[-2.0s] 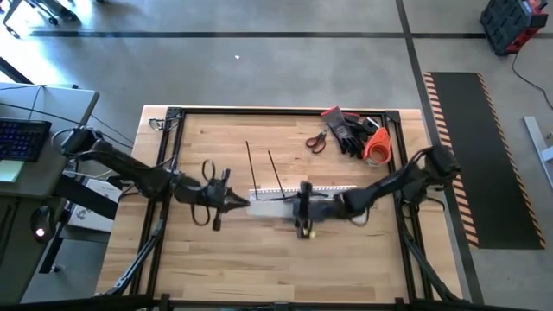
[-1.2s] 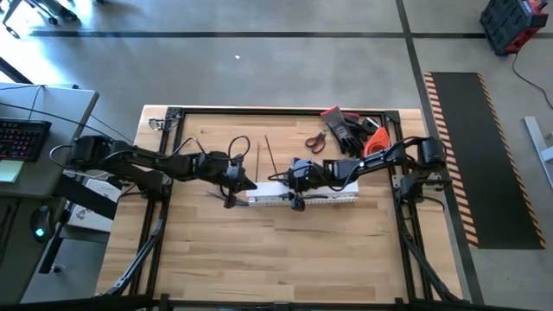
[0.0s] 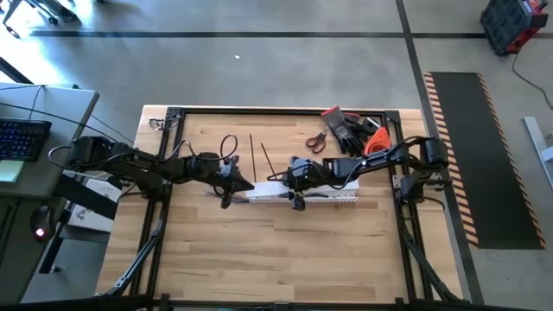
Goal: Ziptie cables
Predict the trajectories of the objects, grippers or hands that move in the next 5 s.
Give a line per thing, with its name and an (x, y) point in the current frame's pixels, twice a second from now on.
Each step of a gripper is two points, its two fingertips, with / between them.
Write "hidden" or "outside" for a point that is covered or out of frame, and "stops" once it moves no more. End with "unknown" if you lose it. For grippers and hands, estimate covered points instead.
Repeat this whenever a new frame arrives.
white duct cover: (302, 187) (303, 189) (304, 182) (304, 185) (304, 186) (305, 186) (305, 185) (306, 184) (311, 180) (315, 181) (311, 193)
black zip tie: (271, 168) (272, 166) (275, 161) (274, 164) (273, 166) (273, 164) (274, 163) (275, 161) (278, 160) (280, 162) (285, 174)
robot's left gripper: (254, 188)/(254, 188) (257, 190)/(257, 190) (258, 183)/(258, 183) (257, 185)/(257, 185) (257, 191)/(257, 191) (258, 182)/(258, 182) (256, 182)/(256, 182) (258, 187)/(258, 187) (252, 178)/(252, 179) (256, 180)/(256, 187) (260, 200)/(260, 200)
robot's right gripper: (279, 194)/(279, 183) (281, 196)/(280, 185) (280, 190)/(281, 179) (281, 192)/(281, 181) (281, 194)/(281, 183) (281, 189)/(282, 178) (282, 191)/(282, 180) (282, 192)/(282, 181) (284, 186)/(285, 175) (291, 186)/(291, 175) (287, 199)/(287, 187)

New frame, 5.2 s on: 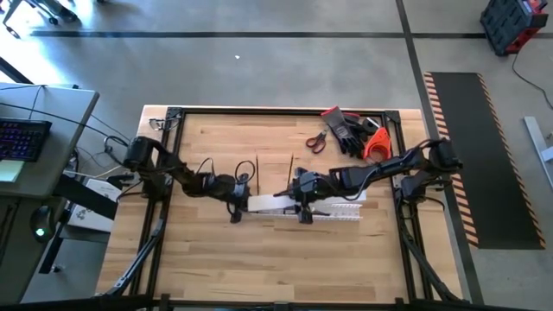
white duct cover: (307, 200) (304, 204) (305, 207) (305, 209) (304, 208) (304, 208) (306, 208) (308, 210) (308, 212) (307, 214) (307, 217)
white slotted cable duct: (306, 210) (306, 213) (305, 213) (305, 213) (305, 213) (305, 213) (305, 214) (306, 219) stops
black zip tie: (258, 183) (261, 181) (263, 187) (258, 184) (260, 181) (258, 184) (259, 197) (261, 194) (262, 197) stops
black zip tie: (289, 181) (288, 183) (292, 181) (295, 184) (294, 181) (298, 188) (301, 189) (303, 187) (305, 188) (307, 189) (309, 190)
robot's left gripper: (260, 205)/(260, 206) (259, 206)/(259, 212) (252, 205)/(251, 212) (248, 199)/(246, 206) (255, 206)/(254, 209) (257, 208)/(256, 211) (259, 209)/(258, 213) (259, 207)/(259, 210) (259, 205)/(258, 208) stops
robot's right gripper: (284, 207)/(283, 195) (281, 211)/(281, 199) (282, 214)/(282, 203) (283, 216)/(283, 204) (283, 215)/(283, 204) (283, 215)/(283, 203) (283, 214)/(284, 203) (282, 214)/(284, 203) (282, 215)/(284, 204) (279, 221)/(283, 203) (293, 249)/(294, 229)

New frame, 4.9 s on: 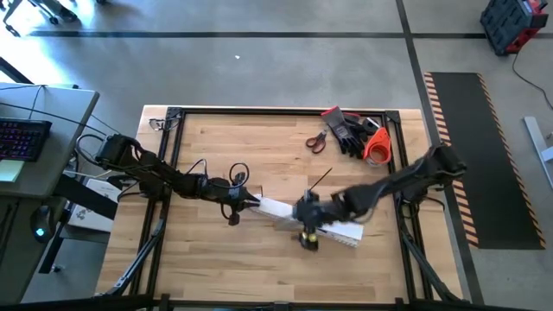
black zip tie: (262, 199) (262, 200) (257, 208) stops
black zip tie: (309, 190) (309, 191) (299, 186) (299, 186) (300, 189) (304, 201) (306, 202) (310, 204) stops
robot's left gripper: (257, 203)/(257, 205) (257, 205)/(256, 208) (254, 217)/(253, 219) (253, 218)/(253, 220) (253, 218)/(253, 220) (253, 218)/(253, 220) (253, 218)/(253, 220) (254, 218)/(253, 220) (254, 218)/(254, 220) (263, 218)/(263, 220) (276, 225)/(275, 228)
robot's right gripper: (290, 235)/(292, 214) (308, 267)/(313, 255) (333, 232)/(338, 223) (319, 226)/(322, 216) (291, 217)/(292, 208) (295, 218)/(296, 215) (287, 219)/(287, 217) (287, 222)/(288, 221) (303, 227)/(304, 225) (313, 231)/(314, 227) (320, 230)/(320, 208)

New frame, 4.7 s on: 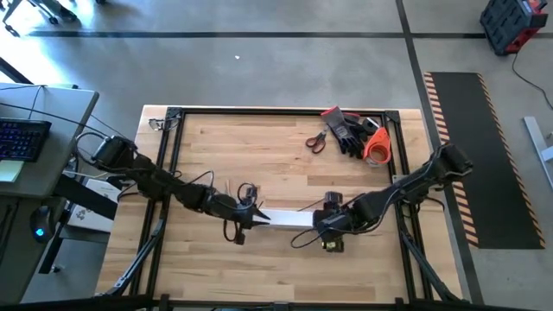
black zip tie: (258, 210) (259, 209) (259, 208) (259, 207) (259, 207) (259, 207) (259, 207) (263, 197) (268, 185) (262, 183) (256, 181)
robot's left gripper: (270, 221)/(269, 223) (277, 228)/(277, 230) (280, 229)/(280, 231) (300, 226)/(300, 226) (299, 222)/(299, 222) (299, 222)/(299, 222) (299, 222)/(299, 222) (276, 214)/(276, 214) (238, 216)/(238, 216) (251, 214)/(251, 214) (261, 215)/(261, 215)
robot's right gripper: (320, 231)/(320, 218) (319, 229)/(319, 207) (315, 225)/(317, 211) (315, 230)/(317, 213) (321, 233)/(324, 221) (333, 224)/(333, 223) (344, 216)/(344, 216) (348, 215)/(348, 215) (367, 231)/(367, 231) (367, 226)/(367, 226) (366, 221)/(366, 221)

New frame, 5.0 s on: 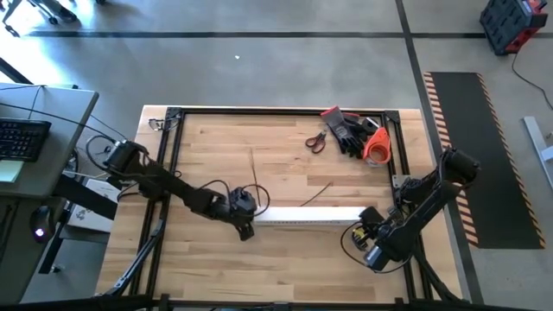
white duct cover: (309, 213) (309, 213) (308, 212) (308, 212) (306, 210) (296, 194) (291, 184) stops
white slotted cable duct: (309, 216) (309, 215) (308, 214) (308, 213) (306, 211) (296, 196) (291, 187) stops
cable bundle: (277, 211) (277, 210) (276, 210) (276, 209) (274, 208) (264, 196) (258, 188) stops
black zip tie: (256, 181) (259, 181) (261, 181) (263, 181) (260, 180) (251, 168) (246, 160) stops
black zip tie: (312, 198) (311, 197) (311, 196) (310, 195) (309, 194) (299, 179) (294, 170) stops
robot's left gripper: (261, 215)/(261, 215) (251, 208)/(251, 208) (255, 204)/(255, 204) (251, 202)/(251, 202) (245, 197)/(245, 197) (244, 202)/(244, 202) (230, 189)/(230, 189) (214, 176)/(214, 176) (216, 168)/(216, 168) (216, 163)/(216, 163) (216, 162)/(216, 162)
robot's right gripper: (366, 221)/(366, 221) (370, 217)/(370, 217) (360, 209)/(360, 209) (362, 206)/(362, 206) (313, 215)/(313, 215) (291, 194)/(291, 194) (296, 174)/(296, 174) (331, 202)/(331, 202) (342, 194)/(342, 194) (339, 182)/(339, 182) (339, 176)/(339, 176)

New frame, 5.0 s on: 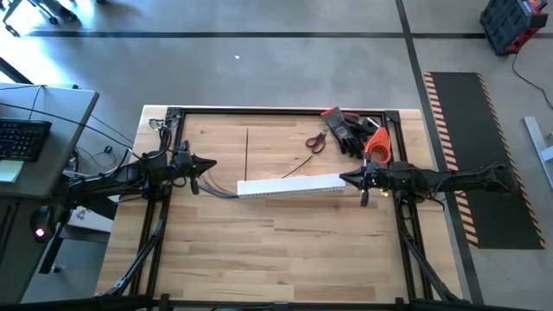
robot's left gripper: (216, 162)/(216, 162) (217, 165)/(217, 165) (216, 173)/(216, 173) (217, 173)/(217, 173) (217, 172)/(217, 172) stops

